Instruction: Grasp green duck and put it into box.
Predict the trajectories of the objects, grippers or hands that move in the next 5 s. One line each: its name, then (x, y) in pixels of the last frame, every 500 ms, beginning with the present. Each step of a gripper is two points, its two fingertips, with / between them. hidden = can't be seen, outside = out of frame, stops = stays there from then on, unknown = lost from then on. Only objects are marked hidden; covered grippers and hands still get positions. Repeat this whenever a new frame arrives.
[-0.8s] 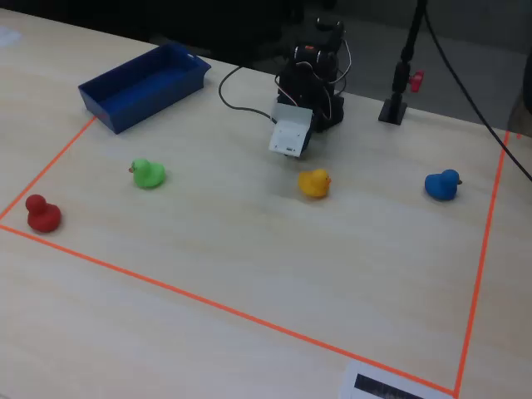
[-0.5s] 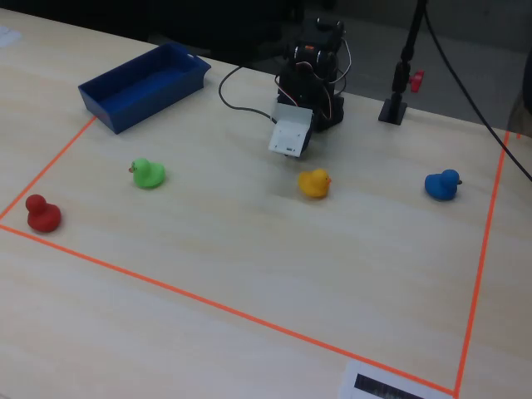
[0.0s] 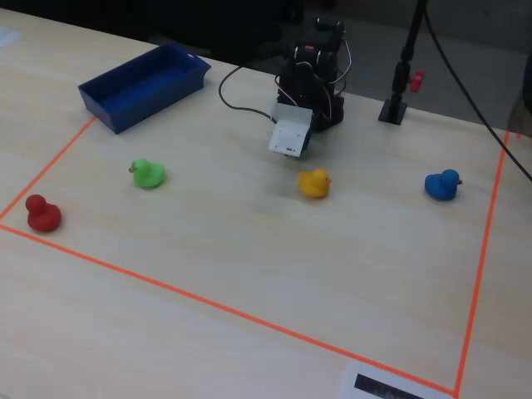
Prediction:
green rubber duck: (148, 174) (148, 174) (148, 174) (148, 174) (148, 174) (148, 174) (148, 174) (148, 174) (140, 145) (124, 96) (109, 47)
gripper: (290, 157)/(293, 158) (290, 157)/(293, 158) (290, 157)/(293, 158) (290, 157)/(290, 157) (257, 154)/(259, 154) (86, 138)/(96, 152) (119, 160)/(126, 177) (138, 170)/(147, 188) (144, 172)/(150, 184) (121, 146)/(122, 149) (110, 55)/(109, 57)

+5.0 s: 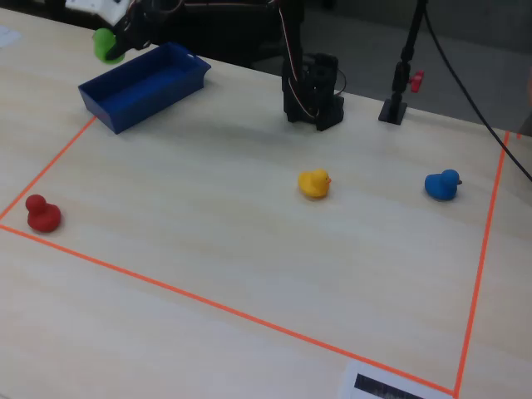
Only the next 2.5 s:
green rubber duck: (109, 47) (115, 67) (121, 86) (125, 97) stops
gripper: (110, 55)/(109, 57) (134, 78)/(134, 80) (126, 84)/(124, 95) (142, 105)/(142, 106) (285, 158)/(285, 158) (290, 160)/(290, 160)

